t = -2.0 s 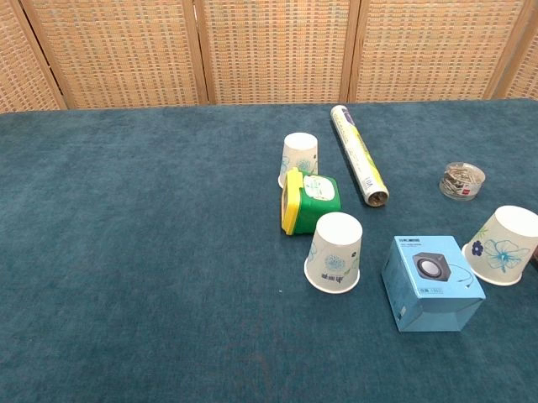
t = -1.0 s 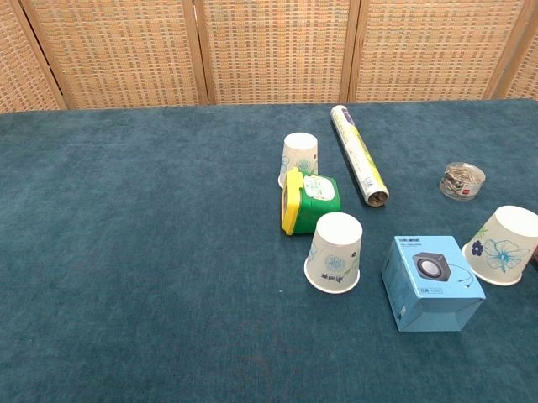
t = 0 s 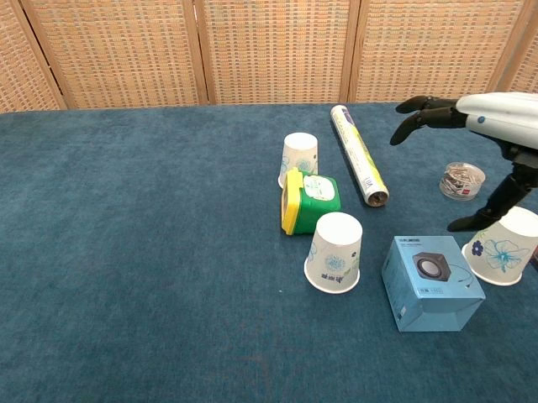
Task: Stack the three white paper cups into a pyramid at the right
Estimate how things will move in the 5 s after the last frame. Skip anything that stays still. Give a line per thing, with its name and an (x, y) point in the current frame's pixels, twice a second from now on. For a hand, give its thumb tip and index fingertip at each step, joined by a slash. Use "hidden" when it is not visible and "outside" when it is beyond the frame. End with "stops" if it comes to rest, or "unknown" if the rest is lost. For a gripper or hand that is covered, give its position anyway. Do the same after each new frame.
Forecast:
white paper cup with blue flowers: (334, 254) (334, 254) (334, 254) (334, 254) (334, 259) (333, 244) (370, 177) (421, 157) (464, 180) (466, 201) (462, 221)
white paper cup with flowers and green leaves: (503, 246) (503, 246) (503, 246) (503, 246) (503, 246) (503, 246) (503, 246) (503, 246) (505, 247) (505, 251) (513, 256)
robot hand: (450, 228)/(393, 142) (389, 243)/(341, 174) (366, 258)/(326, 198) (361, 263)/(330, 211) (355, 267)/(329, 219) (352, 250)/(327, 202) (389, 183)/(368, 134) (440, 164)/(422, 115) (484, 186)/(467, 139) (485, 208)/(468, 162) (481, 229)/(463, 182)

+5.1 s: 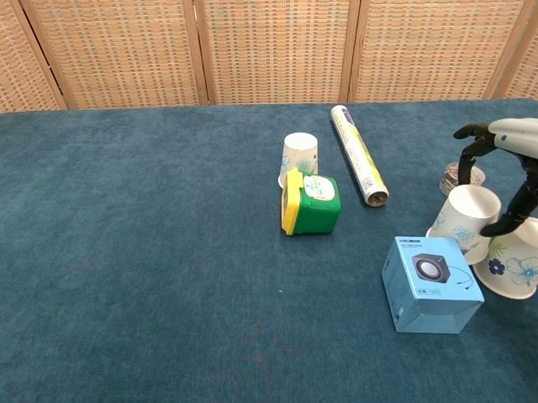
white paper cup with blue flowers: (464, 225) (451, 243) (457, 252) stops
light blue speaker box: (430, 285) (418, 297) stops
robot hand: (483, 233)/(464, 186) (469, 249)/(449, 202) (475, 253)/(441, 197) (465, 234)/(425, 167) (424, 206)/(385, 136) (366, 188)/(332, 120) (331, 166)/(302, 106) (313, 167)/(286, 115) (313, 169)/(289, 126) (313, 172)/(292, 135) (312, 172)/(293, 137)

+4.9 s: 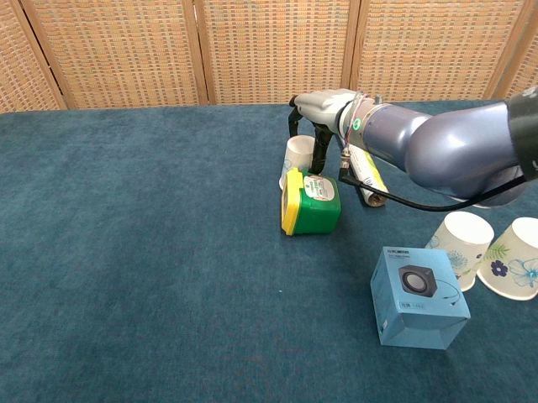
white paper cup with blue flowers: (300, 166) (299, 150) (321, 110) (385, 91) (464, 116) (511, 138) (527, 163) (529, 190) (514, 195) (513, 201) (507, 202)
robot hand: (313, 173)/(293, 138) (310, 158)/(293, 120) (332, 120)/(315, 76) (399, 103)/(379, 53) (482, 129)/(457, 79) (529, 151)/(505, 102) (536, 176)/(522, 126) (536, 201)/(526, 150) (536, 207)/(512, 156) (535, 214)/(510, 163) (531, 211)/(489, 136)

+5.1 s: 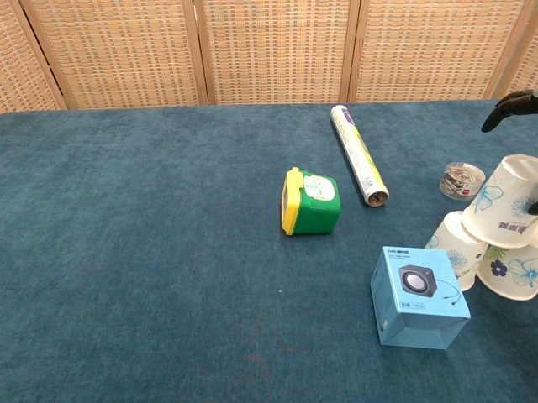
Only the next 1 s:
robot hand: (530, 211)/(484, 130) (536, 182)/(520, 94) outside

